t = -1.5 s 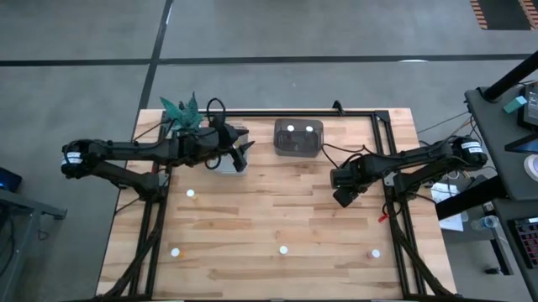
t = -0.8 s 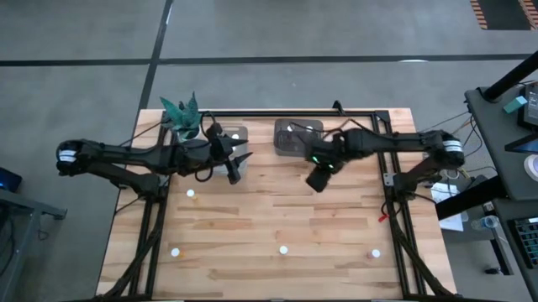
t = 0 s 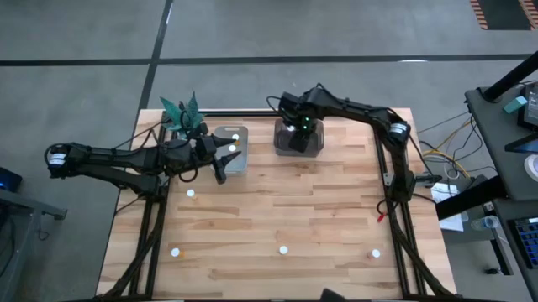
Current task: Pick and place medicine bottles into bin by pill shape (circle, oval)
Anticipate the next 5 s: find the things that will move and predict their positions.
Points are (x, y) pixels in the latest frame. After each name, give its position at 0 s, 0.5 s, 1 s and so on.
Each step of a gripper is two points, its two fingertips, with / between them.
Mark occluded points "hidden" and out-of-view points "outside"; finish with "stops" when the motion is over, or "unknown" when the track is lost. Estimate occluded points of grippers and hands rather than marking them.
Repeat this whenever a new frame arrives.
robot's left gripper: (236, 140)/(240, 149) (236, 140)/(240, 150) (236, 140)/(240, 150) (236, 140)/(240, 150) (236, 140)/(240, 150) (239, 143)/(243, 152) (240, 145)/(245, 153) (246, 156)/(250, 162) (211, 177)/(218, 181) (190, 189)/(199, 192) (185, 191)/(193, 195)
robot's right gripper: (303, 138)/(305, 133) (299, 140)/(301, 135) (299, 141)/(301, 136) (298, 143)/(301, 135) (299, 140)/(303, 130) (299, 162)/(302, 150) (312, 171)/(312, 158) (321, 175)/(320, 161) stops

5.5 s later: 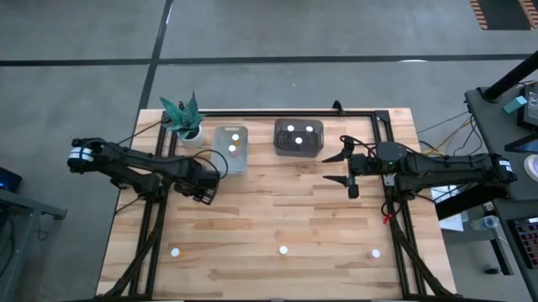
robot's left gripper: (191, 192)/(197, 195) (195, 192)/(199, 195) (217, 182)/(221, 184) (237, 153)/(240, 156) (225, 131)/(228, 134) (223, 131)/(226, 134) (225, 132)/(228, 135) (224, 136)/(227, 139) (222, 137)/(226, 141) (222, 134)/(227, 140) (229, 129)/(234, 136)

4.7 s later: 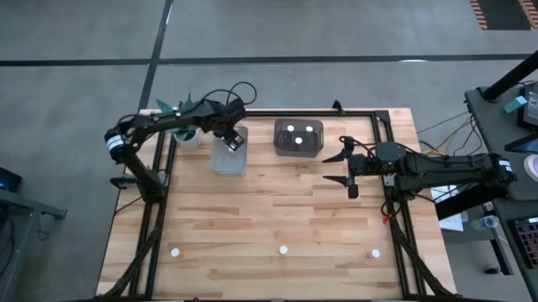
orange medicine bottle: (283, 251) (283, 251) (283, 251) (283, 251) (283, 251) (283, 251) (283, 251) (284, 249) (283, 244) (279, 237) (256, 192)
robot's left gripper: (223, 129)/(229, 135) (237, 137)/(242, 144) (262, 178)/(263, 189) (276, 211)/(277, 222) (266, 242)/(266, 253) (268, 246)/(269, 256) (280, 247)/(281, 256) (284, 244)/(284, 254) (284, 246)/(285, 250) (280, 234)/(280, 239) (257, 189)/(259, 194)
robot's right gripper: (323, 176)/(322, 162) (324, 179)/(323, 166) (328, 207)/(324, 195) (328, 224)/(324, 211) (320, 235)/(317, 221) (315, 238)/(312, 225) (315, 238)/(311, 225) (314, 237)/(311, 223) (314, 235)/(311, 222) (312, 232)/(309, 219) (309, 229)/(307, 215)

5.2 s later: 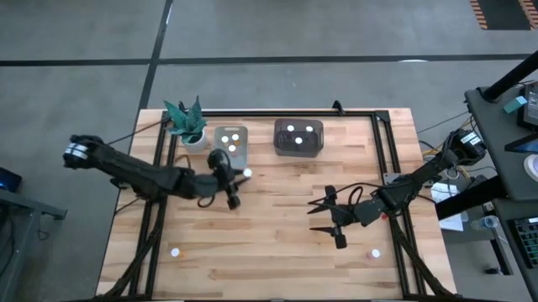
orange medicine bottle: (247, 174) (227, 160) hidden hidden hidden hidden hidden (231, 162) stops
robot's left gripper: (247, 171)/(249, 176) (220, 159)/(222, 163) (228, 157)/(229, 161) (228, 158)/(228, 162) (228, 156)/(229, 164) (243, 160)/(245, 169) (257, 193)/(258, 203) (266, 221)/(266, 233) (275, 228)/(275, 240) stops
robot's right gripper: (309, 229)/(307, 215) (309, 227)/(307, 213) (309, 226)/(307, 212) (309, 226)/(307, 212) (309, 226)/(307, 212) (309, 226)/(307, 212) (310, 227)/(308, 213) (319, 243)/(318, 229) (338, 259)/(339, 249) (369, 271)/(375, 260) (376, 261)/(385, 251)

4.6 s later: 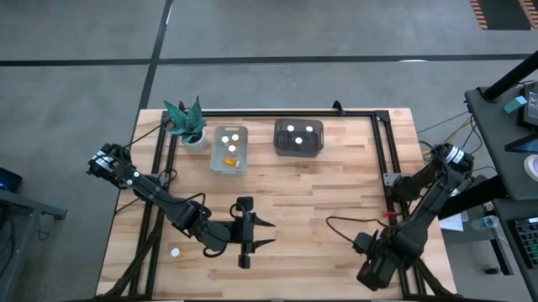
robot's left gripper: (275, 226)/(275, 238) (275, 226)/(275, 238) (275, 226)/(275, 238) (275, 225)/(275, 237) (275, 224)/(276, 236) (276, 220)/(277, 232) (276, 214)/(277, 224) (276, 207)/(277, 217) (285, 215)/(286, 224) stops
robot's right gripper: (371, 272)/(378, 260) (376, 259)/(385, 250) (372, 260)/(380, 251) (373, 259)/(378, 254) (359, 252)/(363, 246) (319, 234)/(320, 228) (293, 228)/(293, 221) (290, 221)/(290, 213) (290, 221)/(290, 214) (290, 222)/(290, 213) (304, 227)/(303, 212)

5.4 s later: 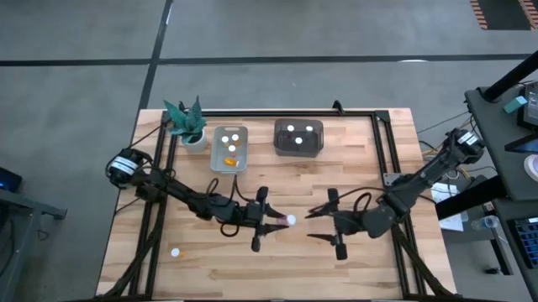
pink medicine bottle: (286, 221) (286, 220) (286, 220) (285, 220) (285, 221) (285, 219) (285, 220) (285, 221) (288, 218) (294, 214) (299, 211)
robot's left gripper: (289, 219)/(289, 225) (289, 218)/(289, 224) (289, 218)/(289, 224) (289, 218)/(289, 224) (290, 218)/(289, 224) (290, 218)/(289, 224) (290, 218)/(289, 223) (290, 214)/(289, 228) (288, 214)/(287, 230) (285, 213)/(283, 229) (287, 205)/(287, 220)
robot's right gripper: (307, 233)/(306, 217) (294, 237)/(294, 220) (288, 231)/(289, 215) (286, 231)/(287, 215) (285, 227)/(286, 211) (284, 222)/(285, 213) (284, 221)/(285, 215) (284, 222)/(284, 216) (285, 222)/(286, 216) (293, 217)/(293, 212) (300, 215)/(300, 210)

